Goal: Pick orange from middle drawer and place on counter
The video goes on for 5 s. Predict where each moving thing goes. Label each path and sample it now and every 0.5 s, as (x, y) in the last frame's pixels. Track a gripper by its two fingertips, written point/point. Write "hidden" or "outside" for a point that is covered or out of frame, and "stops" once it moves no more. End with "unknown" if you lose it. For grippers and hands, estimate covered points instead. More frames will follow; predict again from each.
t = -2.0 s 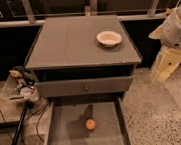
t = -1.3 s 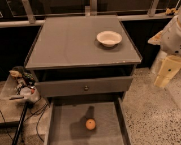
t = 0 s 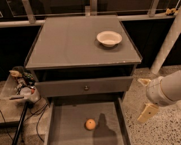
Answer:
robot gripper: (138, 80)/(140, 121) (138, 81)/(139, 122) (132, 85)/(133, 126) (122, 95)/(120, 134) (115, 104)/(110, 140) (108, 106)/(103, 139) (105, 107)/(99, 139) (101, 109)/(95, 139) (99, 110)/(93, 139) (97, 112)/(90, 140) (95, 112)/(88, 139)

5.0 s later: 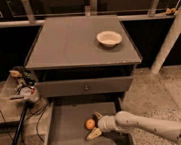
orange: (90, 124) (90, 124) (90, 125) (90, 125) (92, 124) (92, 119) (93, 115) (96, 105) (101, 94) (102, 92) (104, 83)
robot gripper: (95, 112)/(88, 139) (92, 116)/(87, 133) (91, 119)/(87, 130) (91, 118)/(87, 130) (92, 117)/(89, 129) (93, 112)/(90, 125) (93, 108)/(90, 121) (96, 98)/(93, 112) (101, 86)/(97, 101) (102, 84)/(98, 99) (104, 75)/(100, 91)

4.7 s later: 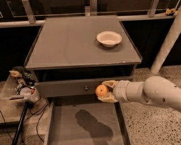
orange: (102, 91) (105, 80) (107, 70) (106, 62) (99, 52) (93, 46) (88, 40) (84, 37) (83, 39) (83, 40) (83, 42)
robot gripper: (102, 83)/(98, 98) (105, 70)/(100, 88) (107, 60)/(102, 79) (105, 52)/(101, 71) (98, 42)/(96, 62) (93, 37)/(90, 55) (87, 31)/(85, 48) (83, 28)/(81, 44) (83, 31)/(81, 46) (83, 33)/(81, 47) (83, 35)/(81, 49)

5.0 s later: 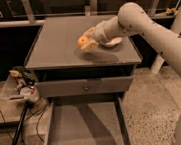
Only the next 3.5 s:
orange: (83, 42) (84, 44) (84, 45) (83, 46) stops
robot gripper: (83, 35)/(81, 49) (83, 36)/(82, 50) (83, 38)/(82, 52) (82, 40)/(82, 53) (82, 41)/(81, 54) stops

